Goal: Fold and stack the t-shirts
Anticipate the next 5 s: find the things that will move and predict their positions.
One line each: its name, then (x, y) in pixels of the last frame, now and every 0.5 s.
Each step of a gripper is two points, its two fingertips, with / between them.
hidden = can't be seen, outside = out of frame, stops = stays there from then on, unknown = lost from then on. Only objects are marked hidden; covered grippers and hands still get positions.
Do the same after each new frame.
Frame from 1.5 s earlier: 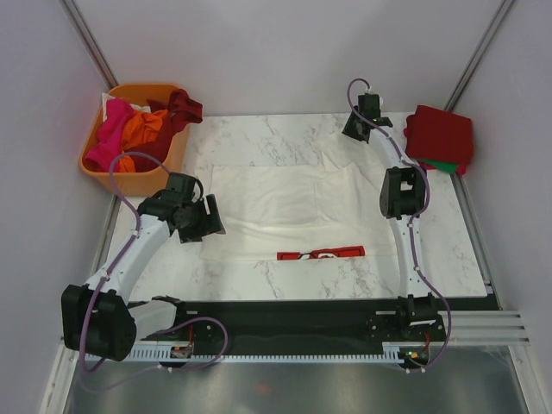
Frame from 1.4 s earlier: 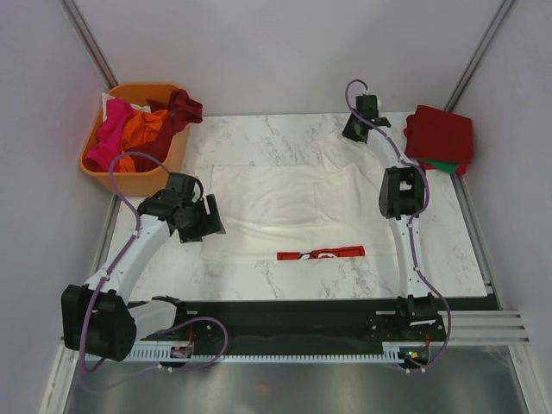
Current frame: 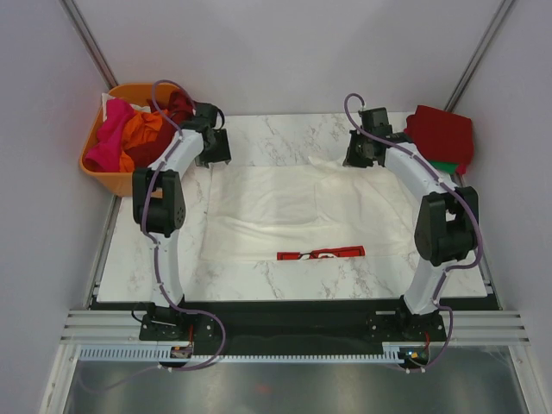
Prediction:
white t-shirt with red Coca-Cola print: (306, 211) (305, 211) (304, 211) (303, 216) (302, 223) (302, 228) stops
robot's left gripper: (209, 166)/(227, 163) (210, 170)/(223, 167) (216, 168)/(216, 168) (207, 167)/(207, 167) (198, 189)/(198, 189) (196, 220)/(196, 220) (201, 237)/(201, 237) (206, 247)/(206, 247) (205, 250)/(205, 250) (187, 236)/(215, 232) (192, 236)/(219, 231)
robot's right gripper: (346, 164)/(346, 164) (348, 166)/(348, 166) (350, 165)/(350, 165) (367, 161)/(367, 161) (380, 189)/(380, 189) (387, 216)/(387, 216) (388, 233)/(388, 233) (379, 226)/(379, 226) (379, 203)/(394, 213) (388, 189)/(412, 205) (379, 227)/(398, 247)

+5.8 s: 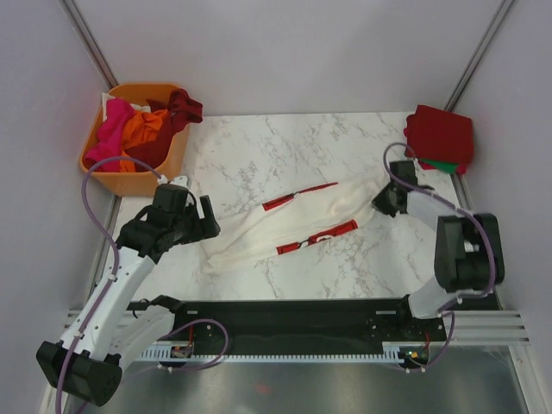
white t-shirt with red Coca-Cola print: (295, 222) (287, 200) (292, 194) (294, 194) (302, 196) (310, 198) stops
robot's left gripper: (192, 234)/(218, 228) (189, 233)/(215, 226) (190, 233)/(215, 226) (189, 232)/(215, 226) (203, 237)/(227, 233) (254, 266)/(276, 270) (274, 265)/(294, 270) (285, 266)/(285, 266) (279, 264)/(279, 264) (253, 278)/(277, 282) (252, 268)/(275, 268)
robot's right gripper: (375, 207)/(375, 207) (324, 132)/(346, 142) (289, 210)/(313, 215) (272, 252)/(280, 253) (316, 258)/(316, 258) (339, 246)/(367, 255) (344, 250)/(372, 259) (346, 252)/(374, 260) (345, 253)/(373, 262) (330, 264)/(355, 271) (322, 276)/(337, 281)

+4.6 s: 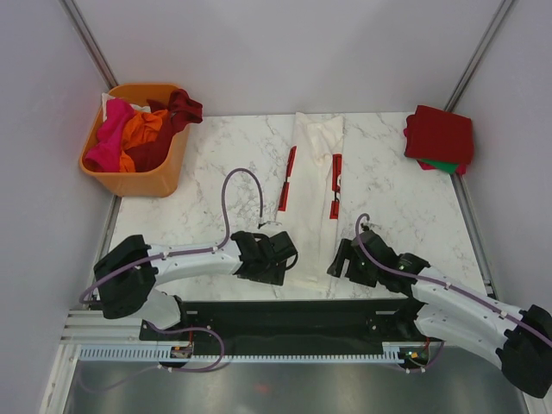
white t-shirt with red Coca-Cola print: (309, 199) (309, 199) (309, 200) (309, 205) (312, 211) (312, 184) stops
robot's left gripper: (253, 275)/(277, 279) (254, 271)/(275, 272) (267, 274)/(270, 274) (274, 284)/(274, 284) (281, 287)/(281, 287) (277, 229)/(277, 229) (287, 205)/(287, 205) (289, 185)/(289, 185) (282, 184)/(288, 183) (264, 153)/(278, 148) (307, 197)/(307, 197)
robot's right gripper: (328, 271)/(350, 277) (320, 279)/(332, 283) (322, 286)/(322, 286) (335, 286)/(335, 286) (344, 272)/(344, 272) (345, 222)/(345, 222) (348, 205)/(348, 205) (344, 184)/(344, 184) (336, 181)/(350, 185) (344, 154)/(359, 159) (331, 199)/(331, 199)

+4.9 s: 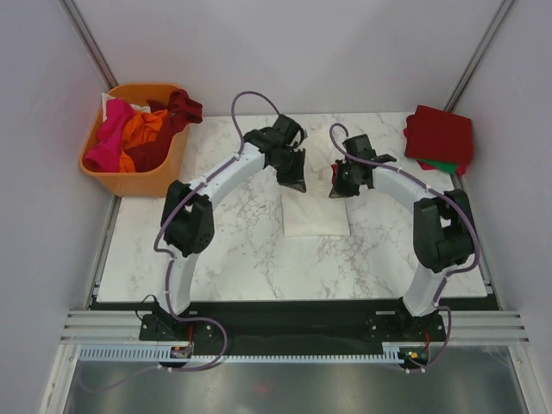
robot's left gripper: (304, 189)/(304, 189) (302, 198)/(302, 198) (295, 169)/(295, 169) (272, 162)/(287, 160) (268, 198)/(287, 197) (279, 239)/(297, 238) (280, 233)/(293, 233) (282, 233)/(293, 232) (286, 231)/(286, 231) stops
robot's right gripper: (332, 195)/(332, 195) (328, 192)/(328, 192) (338, 180)/(338, 180) (341, 147)/(362, 153) (343, 211)/(363, 219) (340, 222)/(360, 229) (339, 224)/(357, 231) (338, 227)/(356, 234) (343, 230)/(350, 233) (338, 229)/(348, 233) (341, 232)/(342, 233)

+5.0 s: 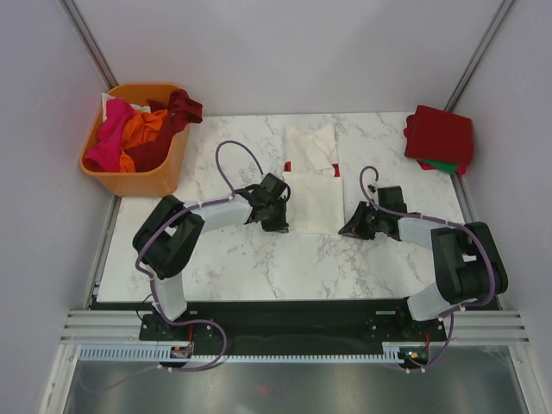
white t-shirt with red Coca-Cola print: (313, 181) (314, 199) (311, 208) (312, 200) (312, 196) (311, 193) (309, 190) (309, 188) (309, 192) stops
robot's left gripper: (287, 231)/(287, 231) (284, 248)/(284, 248) (281, 246)/(281, 246) (281, 202)/(281, 202) (279, 182)/(279, 182) (278, 170)/(280, 170) (265, 155)/(286, 146) (292, 161)/(302, 159) (283, 179)/(291, 177) (276, 159)/(285, 157) (301, 171)/(309, 171)
robot's right gripper: (341, 233)/(341, 233) (348, 246)/(348, 246) (353, 237)/(353, 237) (350, 192)/(350, 192) (342, 171)/(342, 171) (335, 163)/(335, 164) (335, 142)/(355, 151) (316, 178)/(316, 178) (316, 211)/(316, 211) (309, 204)/(325, 209) (319, 188)/(335, 193)

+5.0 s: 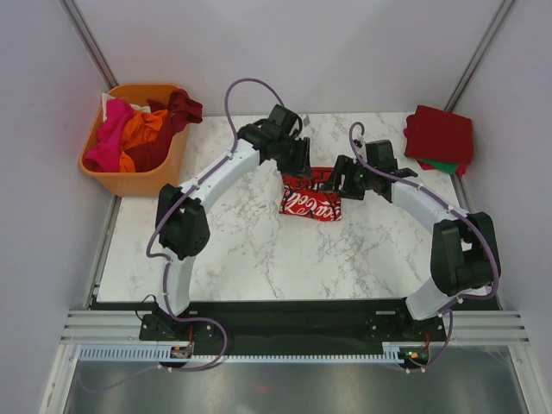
white t-shirt with red Coca-Cola print: (310, 193) (310, 193) (310, 193) (309, 193) (306, 194) (303, 195) (302, 194) (308, 179) (338, 142) (376, 124) (395, 107)
robot's left gripper: (303, 176)/(311, 176) (284, 217)/(288, 217) (282, 207)/(286, 207) (295, 200)/(296, 200) (291, 204)/(292, 204) (279, 183)/(296, 179) (259, 189)/(278, 187) (227, 216)/(248, 216) (221, 220)/(242, 219) stops
robot's right gripper: (321, 189)/(337, 194) (333, 196)/(349, 202) (325, 194)/(338, 200) (325, 195)/(339, 201) (328, 199)/(343, 205) (326, 200)/(342, 208) (319, 192)/(328, 198) (324, 184)/(324, 184) (355, 132)/(355, 132) (391, 115)/(391, 115) (418, 78)/(418, 78)

